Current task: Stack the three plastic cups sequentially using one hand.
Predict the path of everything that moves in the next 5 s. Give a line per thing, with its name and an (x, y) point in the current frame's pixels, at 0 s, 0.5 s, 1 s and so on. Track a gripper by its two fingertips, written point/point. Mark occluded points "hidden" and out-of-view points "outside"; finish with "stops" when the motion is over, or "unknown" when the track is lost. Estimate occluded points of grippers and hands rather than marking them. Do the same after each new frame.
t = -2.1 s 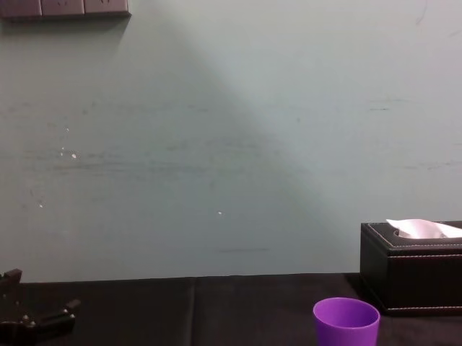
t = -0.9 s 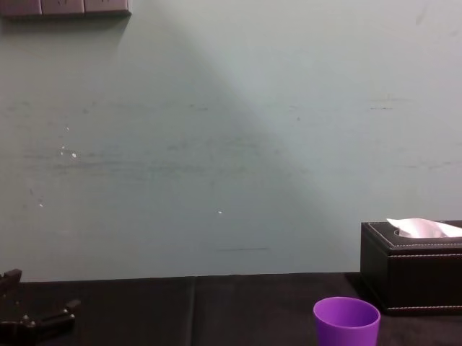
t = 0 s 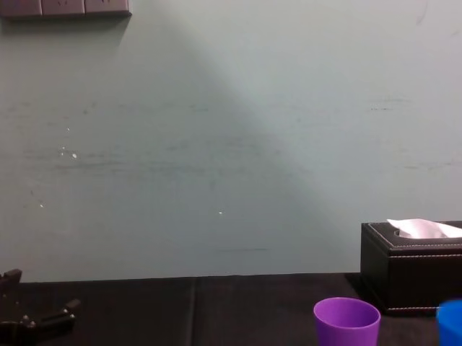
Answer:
blue plastic cup: (459, 337) (429, 284) (394, 241) (356, 252) (352, 273) (353, 282) (351, 296) (346, 328) stops
right gripper: outside outside (354, 242)/(388, 222) (319, 253)/(353, 232) (317, 275)/(350, 253) (318, 286)/(352, 263) (317, 293)/(353, 268) (315, 295)/(357, 262) (318, 285)/(360, 253) (405, 324)/(434, 284) outside

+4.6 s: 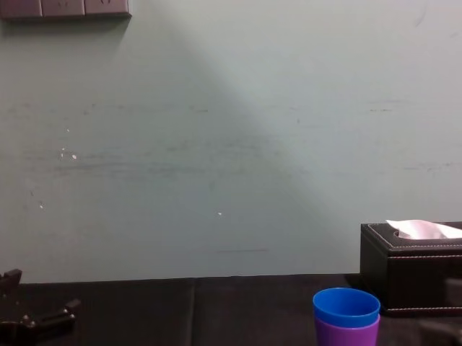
lime green plastic cup: hidden hidden hidden hidden hidden hidden hidden hidden (383, 302) (372, 246) (360, 251)
right gripper: (422, 332)/(449, 290) outside outside outside outside outside outside outside (356, 306)/(387, 274) (346, 243)/(378, 221) (336, 248)/(367, 226)

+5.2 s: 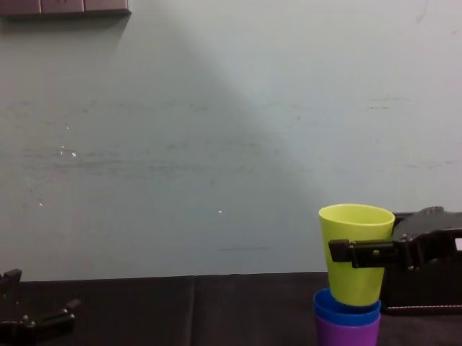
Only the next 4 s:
lime green plastic cup: (356, 253) (354, 269) (351, 286) (350, 300) (348, 311) (347, 320) stops
right gripper: (332, 250)/(362, 228) (330, 263)/(361, 239) (328, 276)/(359, 249) (335, 279)/(368, 250) (356, 266)/(394, 236) (387, 259)/(424, 228) (444, 272)/(461, 241) outside outside

